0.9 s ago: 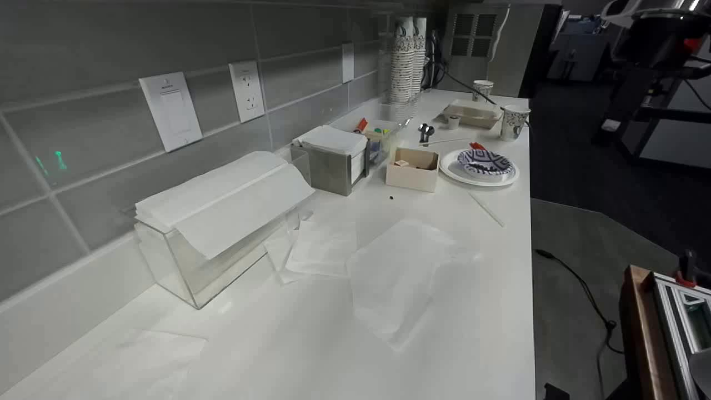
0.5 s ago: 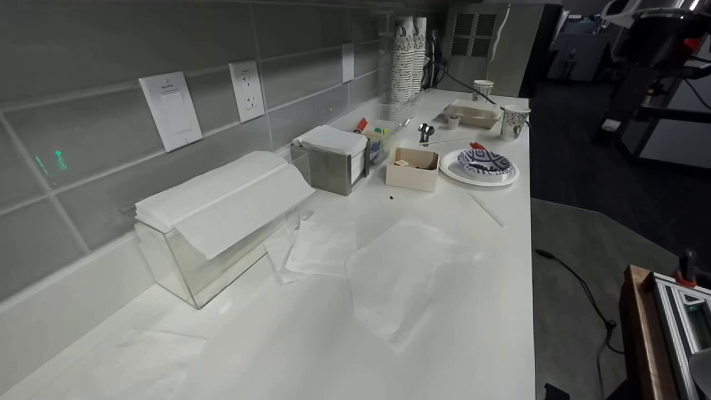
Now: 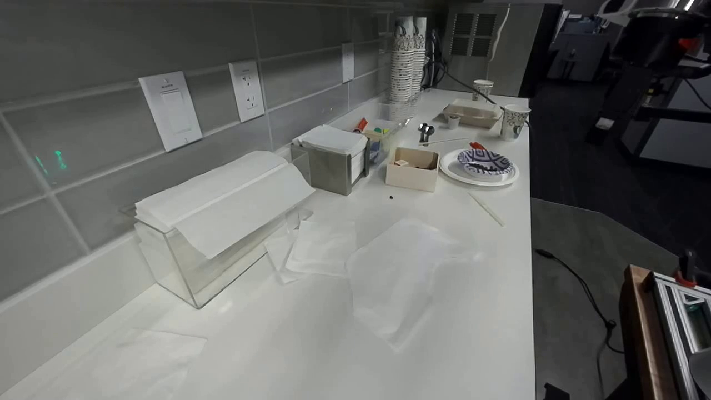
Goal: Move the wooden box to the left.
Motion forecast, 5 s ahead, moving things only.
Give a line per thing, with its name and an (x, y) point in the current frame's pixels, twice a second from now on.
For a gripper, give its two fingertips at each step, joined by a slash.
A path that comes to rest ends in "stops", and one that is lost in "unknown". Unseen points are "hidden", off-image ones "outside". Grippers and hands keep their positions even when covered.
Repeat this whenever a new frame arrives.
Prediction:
wooden box with colorful toys: (412, 169) (412, 169) (412, 169) (412, 169) (412, 169) (412, 171) (418, 171) (424, 172) (413, 218) (409, 226) (385, 248)
gripper: (588, 142)/(588, 147) (529, 143)/(534, 154) (470, 139)/(470, 152) (434, 148)/(429, 163) (419, 167)/(414, 178) (411, 178)/(410, 180) (413, 175)/(413, 176) (427, 183)/(427, 185) (428, 232)/(430, 235) (427, 244)/(429, 246) (423, 253)/(425, 256)

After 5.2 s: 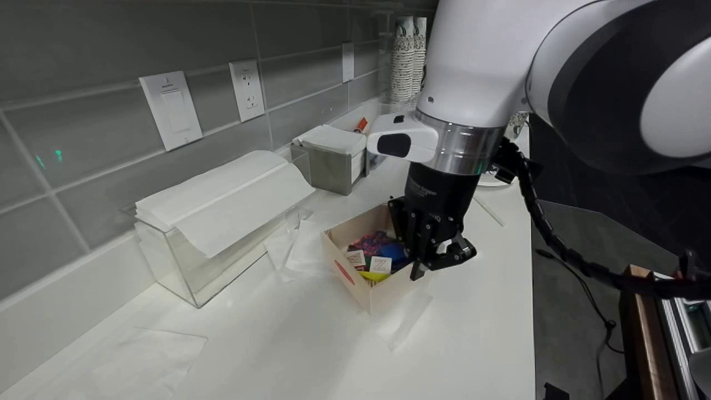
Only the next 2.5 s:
wooden box with colorful toys: (374, 257) (318, 284) (277, 324) (264, 336) stops
gripper: (413, 270)/(416, 272) (367, 288)/(370, 291) (332, 318)/(336, 320) (318, 327)/(322, 328) (310, 323)/(337, 329) (308, 276)/(371, 302)

